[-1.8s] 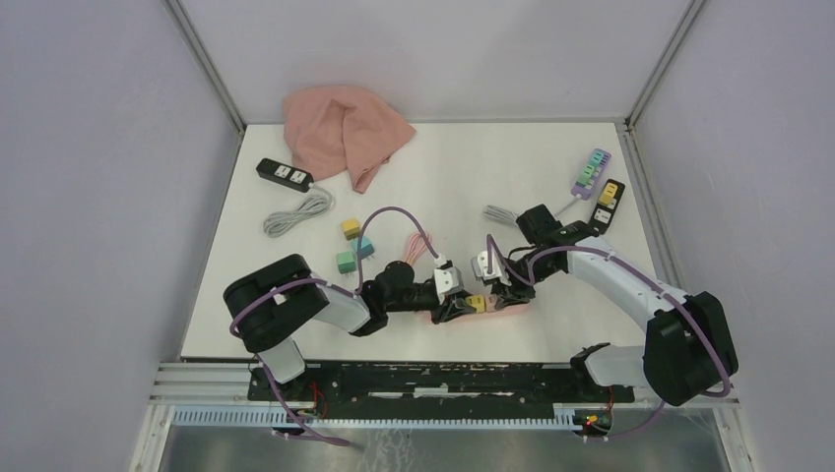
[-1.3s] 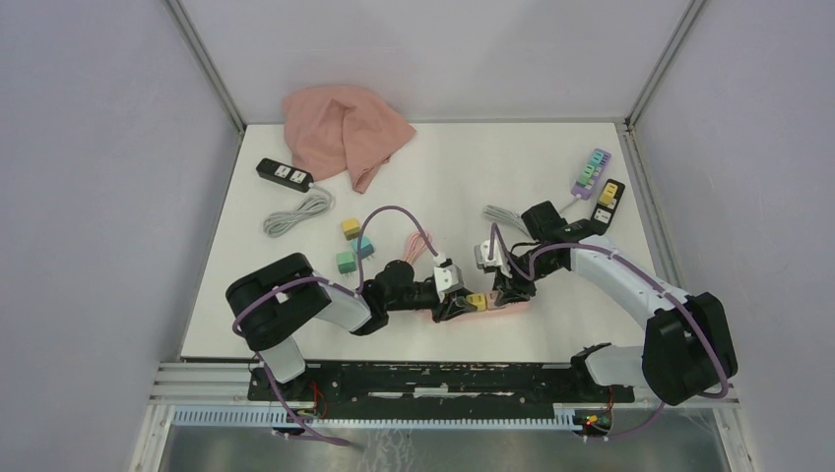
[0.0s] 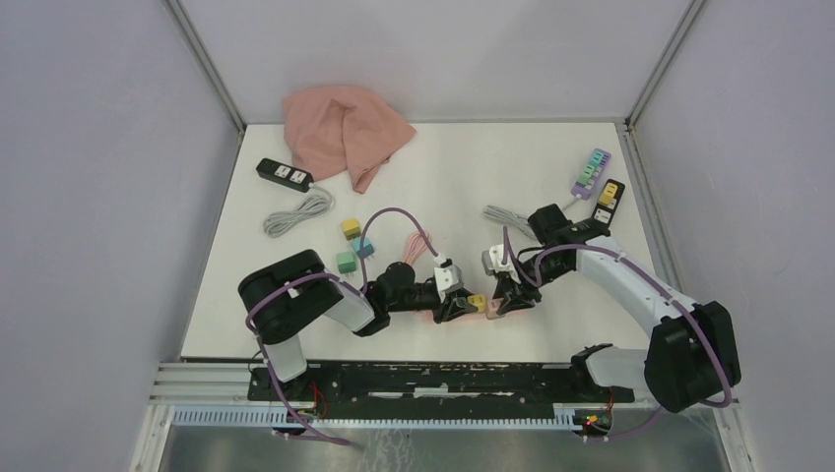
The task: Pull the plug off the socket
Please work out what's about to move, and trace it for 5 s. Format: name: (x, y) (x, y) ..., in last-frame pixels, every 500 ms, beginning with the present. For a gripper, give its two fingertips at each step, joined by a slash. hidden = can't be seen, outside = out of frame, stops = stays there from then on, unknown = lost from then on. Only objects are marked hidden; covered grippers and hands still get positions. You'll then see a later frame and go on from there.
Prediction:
pink plug: (496, 306) (495, 297) (496, 286) (489, 275) (484, 266) (481, 259) (479, 257) hidden hidden hidden hidden
robot's left gripper: (475, 297)/(477, 307) (473, 296)/(476, 305) (461, 282)/(472, 304) (450, 266)/(468, 294) (448, 265)/(467, 285) (448, 256)/(469, 268) (461, 259)/(485, 275) (474, 256)/(493, 265) (466, 258)/(483, 268) (376, 248)/(393, 248) (331, 250)/(346, 240)
robot's right gripper: (496, 311)/(492, 301) (501, 298)/(497, 288) (497, 288)/(495, 278) (492, 272)/(491, 264) (489, 260)/(488, 255) (485, 252)/(486, 249) (483, 250)/(484, 249) (482, 249)/(484, 248) (481, 252)/(486, 249) (483, 257)/(489, 252) (484, 258)/(490, 252)

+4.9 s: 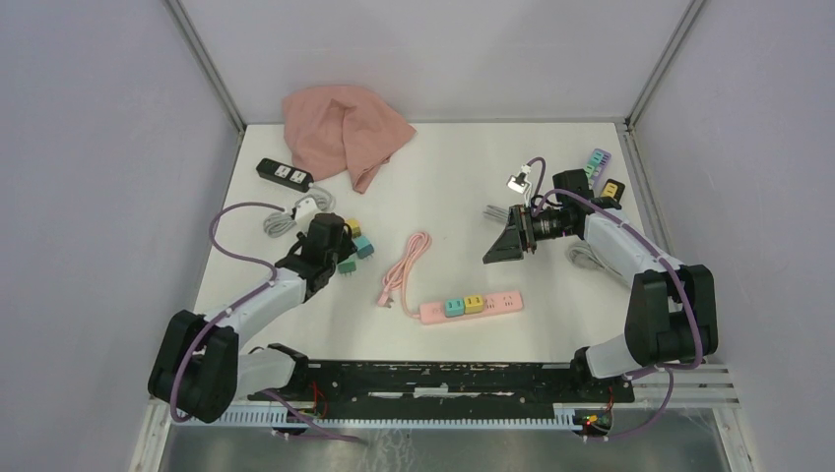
robot's left gripper: (333, 248)/(349, 239) (328, 257)/(347, 243) (327, 252)/(350, 235) (357, 245)/(379, 231) (395, 249)/(409, 247) (414, 249)/(422, 258) (410, 263)/(423, 280) (431, 292)/(441, 321) (450, 294)/(456, 317) (459, 303)/(461, 312) (460, 302)/(462, 311)
robot's right gripper: (484, 258)/(490, 252) (484, 259)/(490, 253) (484, 260)/(490, 253) (485, 260)/(490, 252) (486, 263)/(489, 251) (493, 270)/(482, 241) (475, 293)/(475, 258) (474, 309)/(469, 288) (472, 309)/(469, 297) stops

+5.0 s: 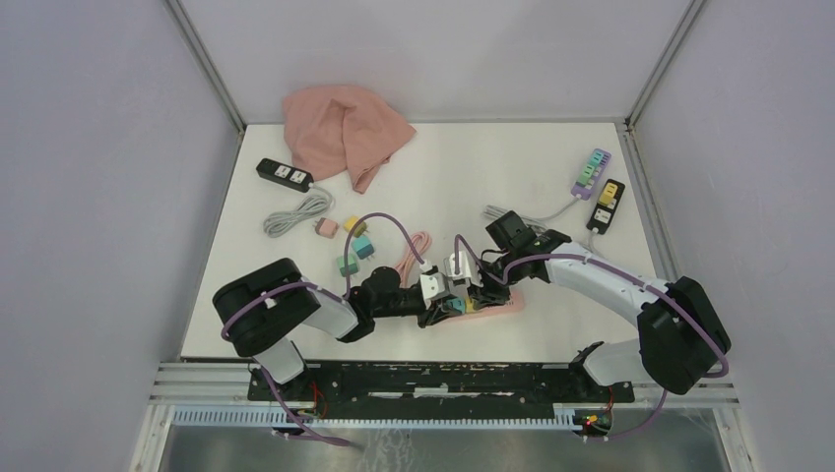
yellow plug: (475, 303) (478, 300) (478, 300) (480, 301) (481, 300) (483, 296) (480, 299) (482, 300) (485, 286) (488, 272) (481, 259)
robot's left gripper: (460, 302)/(462, 311) (463, 302)/(465, 311) (465, 298)/(467, 307) (464, 298)/(466, 308) (466, 300)/(468, 309) (468, 295)/(470, 305) (466, 297)/(468, 306) (466, 301)/(468, 310) (465, 297)/(468, 309) (442, 273)/(457, 297) (434, 259)/(457, 281)
robot's right gripper: (473, 307)/(471, 296) (477, 309)/(474, 299) (483, 304)/(479, 293) (479, 302)/(477, 292) (481, 307)/(477, 297) (485, 303)/(481, 292) (482, 299)/(479, 289) (479, 305)/(476, 295) (490, 292)/(487, 282) (491, 271)/(490, 263) (484, 252)/(484, 248)

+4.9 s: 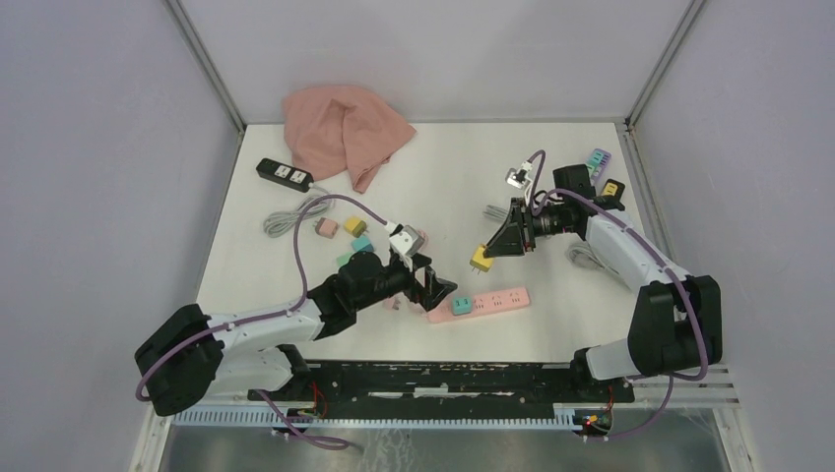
robot's left gripper: (433, 261)/(456, 284) (440, 254)/(465, 271) (454, 246)/(486, 258) (465, 246)/(489, 256) (472, 251)/(488, 258) (433, 255)/(449, 261) (354, 246)/(369, 242) (329, 244)/(343, 236) (328, 250)/(349, 236) (338, 244)/(362, 228) (369, 244)/(392, 233)

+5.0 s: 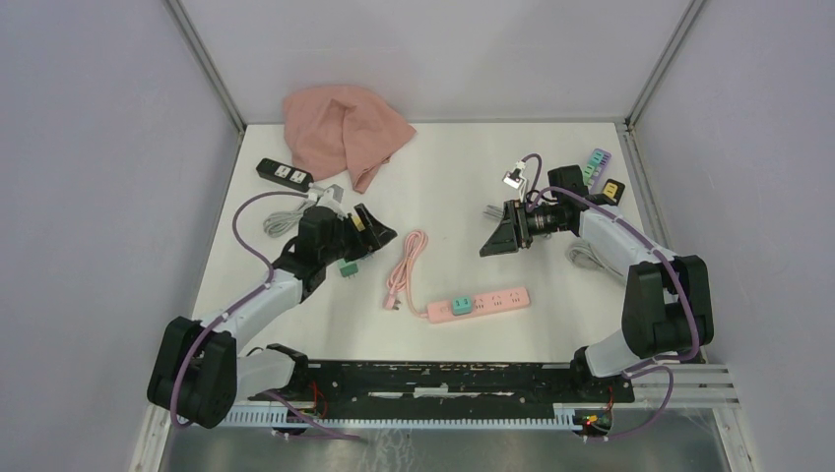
teal plug: (461, 305) (461, 305) (461, 305) (461, 306) (463, 305) (466, 303) (470, 300) (467, 305) (470, 300) (472, 294) (481, 300)
robot's left gripper: (373, 243)/(395, 233) (423, 267)/(436, 283) (424, 285)/(438, 318) (433, 290)/(443, 323) (441, 298)/(448, 321) (446, 303)/(450, 320) (451, 299)/(455, 316) (451, 304)/(455, 322) (458, 302)/(461, 320) (455, 306)/(458, 324) (449, 300)/(456, 322)
robot's right gripper: (480, 252)/(486, 248) (479, 266)/(482, 253) (480, 317)/(471, 279) (466, 320)/(457, 294) (463, 312)/(459, 302) (464, 313)/(461, 302) (470, 305)/(468, 294) (465, 311)/(463, 301) (476, 313)/(471, 302) (468, 301)/(467, 290) (481, 293)/(477, 283)

